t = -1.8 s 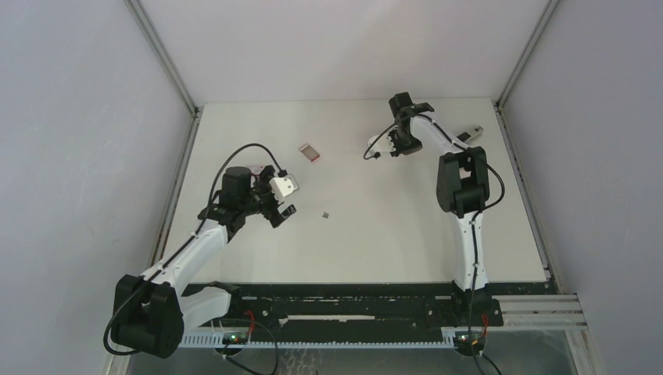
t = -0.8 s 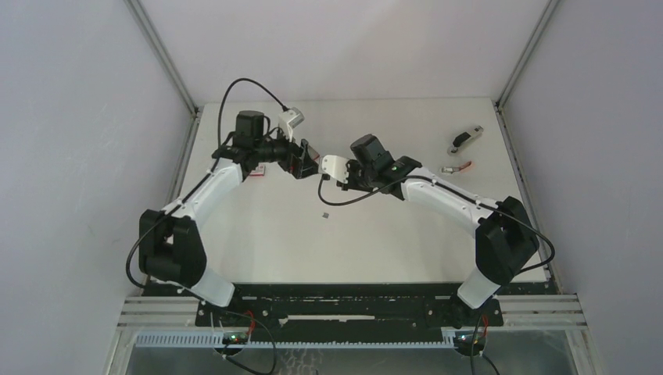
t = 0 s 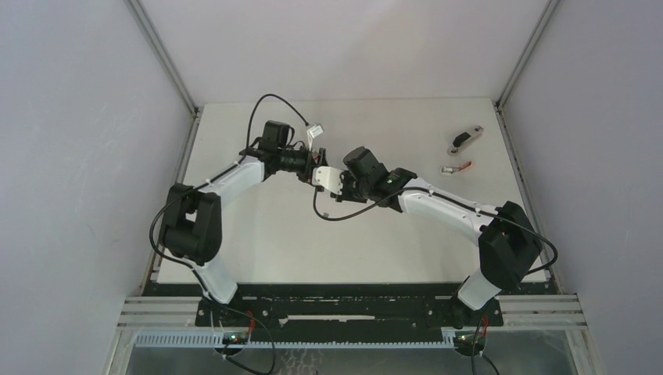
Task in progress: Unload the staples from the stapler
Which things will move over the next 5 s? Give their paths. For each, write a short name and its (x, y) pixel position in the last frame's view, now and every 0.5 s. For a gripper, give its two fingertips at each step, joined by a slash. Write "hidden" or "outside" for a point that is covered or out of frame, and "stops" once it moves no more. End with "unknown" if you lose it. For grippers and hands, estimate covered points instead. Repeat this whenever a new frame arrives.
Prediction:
small metallic stapler: (329, 178) (332, 181) (333, 181) (332, 182) (331, 182) (339, 184) (342, 180) (343, 177) (342, 177) (345, 183) (350, 190)
robot's left gripper: (329, 180)/(340, 185) (333, 185)/(343, 189) (335, 188)/(343, 190) (338, 188)/(341, 189) (336, 185)/(338, 185) (334, 180)/(336, 180) (331, 173)/(333, 174) (330, 171)/(331, 171) (329, 169)/(331, 170) (331, 175)/(333, 177) (336, 181)/(338, 183)
robot's right gripper: (347, 193)/(347, 187) (345, 195)/(346, 190) (346, 194)/(347, 188) (346, 194)/(347, 188) (348, 190)/(349, 184) (351, 187)/(353, 181) (359, 184)/(361, 178) (362, 189)/(365, 182) (362, 196)/(366, 182) (357, 186)/(361, 175) (352, 190)/(354, 184)

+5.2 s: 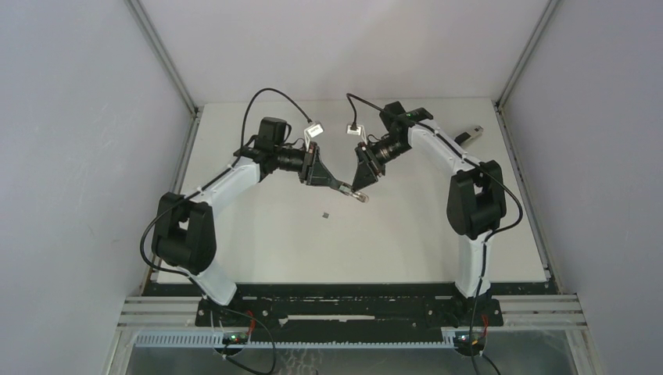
small metallic stapler: (351, 192) (351, 192) (351, 192) (351, 193) (349, 193) hidden (340, 191) (348, 189) (358, 196) (363, 201) (364, 206)
robot's left gripper: (336, 182)/(338, 184) (336, 182)/(337, 184) (336, 181)/(337, 184) (332, 177)/(339, 188) (304, 165)/(316, 176) (257, 165)/(274, 174) (256, 164)/(273, 174) (257, 164)/(274, 175) (287, 182)/(297, 204) (312, 193)/(315, 219) (313, 195)/(316, 221)
robot's right gripper: (352, 190)/(353, 187) (352, 198)/(354, 196) (351, 200)/(352, 199) (352, 199)/(352, 198) (360, 203)/(362, 201) (352, 199)/(354, 196) (351, 193)/(353, 190) (356, 179)/(358, 177) (366, 206)/(368, 205) (371, 210)/(373, 210) (371, 211)/(374, 211)

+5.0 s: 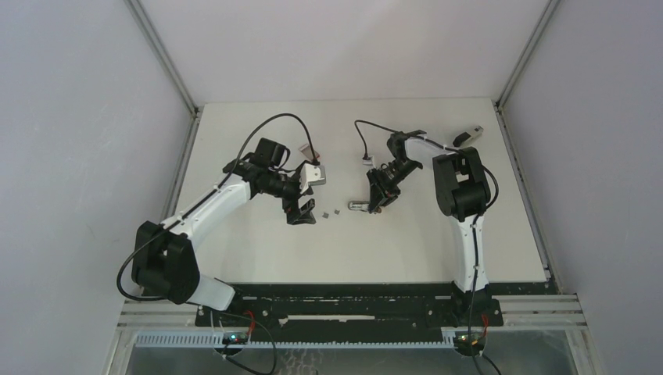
small metallic stapler: (364, 206) (364, 205) (364, 206) (366, 204) (365, 203) (365, 203) (365, 203) (365, 203) (365, 203) (366, 203) (378, 201)
robot's left gripper: (313, 195)/(316, 221) (314, 195)/(316, 221) (314, 195)/(316, 221) (315, 195)/(317, 222) (315, 195)/(318, 221) (306, 182)/(312, 209) (280, 171)/(292, 197) (241, 177)/(261, 200) stops
robot's right gripper: (371, 211)/(374, 211) (371, 211)/(374, 211) (370, 211)/(373, 212) (371, 210)/(376, 211) (370, 204)/(377, 206) (374, 194)/(385, 190) (363, 199)/(370, 185) (363, 203)/(368, 188) (363, 212)/(367, 199) (366, 210)/(367, 203) (382, 209)/(383, 203)

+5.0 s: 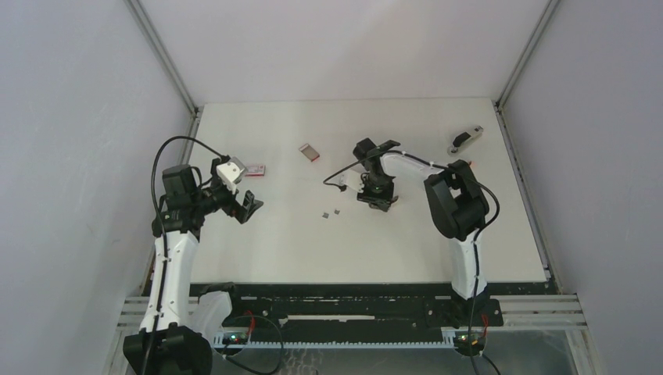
small metallic stapler: (381, 201) (424, 189) (449, 184) (456, 181) stops
robot's right gripper: (386, 208)/(387, 202) (430, 196)/(431, 189) (455, 189)/(456, 183) (463, 187)/(463, 180) (459, 187)/(458, 180) (457, 187)/(457, 181) (459, 190)/(458, 183) (458, 190)/(457, 180) (452, 181)/(451, 163) (440, 155)/(446, 126) (436, 126)/(458, 106)

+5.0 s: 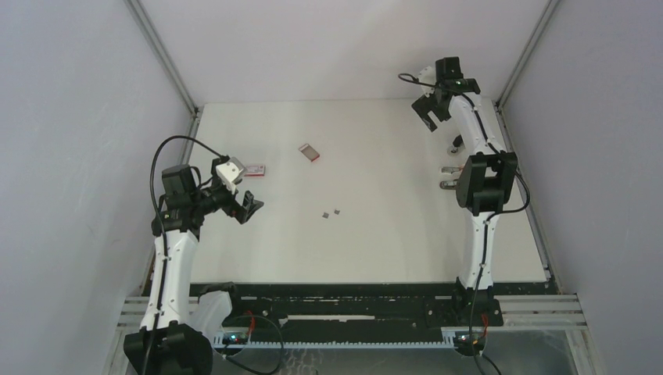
large beige and black stapler: (465, 140) (465, 140) (465, 140) (465, 140) (465, 140) (464, 139) (450, 137) (410, 146) (375, 167) (360, 182) (350, 193)
robot's right gripper: (436, 126)/(459, 108) (451, 124)/(479, 129) (451, 126)/(475, 138) (449, 128)/(471, 143) (448, 131)/(467, 143) (452, 141)/(461, 147) (447, 143)/(454, 146) (403, 150)/(410, 151) (377, 173)/(384, 170) (366, 189)/(370, 184) (363, 200)/(367, 190)

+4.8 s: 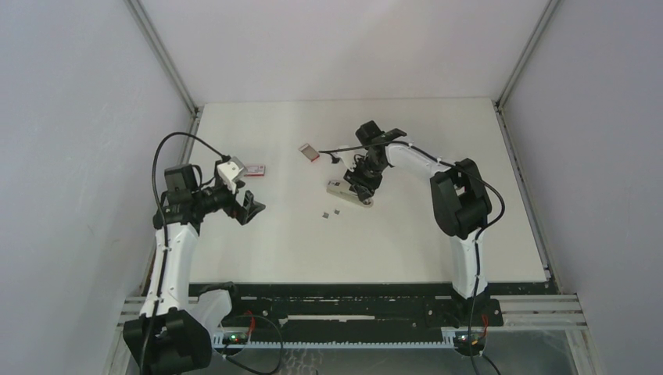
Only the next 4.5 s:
robot's left gripper: (246, 185)/(264, 205) (247, 168)/(264, 185) (293, 154)/(300, 179) (339, 155)/(338, 183) (361, 178)/(355, 202) (366, 185)/(362, 203) (365, 190)/(364, 197) (365, 177)/(367, 183) (359, 180)/(362, 186) (360, 173)/(363, 179)
robot's right gripper: (362, 199)/(365, 192) (368, 190)/(376, 172) (387, 169)/(408, 146) (407, 168)/(427, 148) (419, 167)/(438, 147) (422, 169)/(440, 148) (422, 165)/(439, 148) (401, 158)/(410, 160) (385, 165)/(391, 173) (376, 175)/(380, 182)

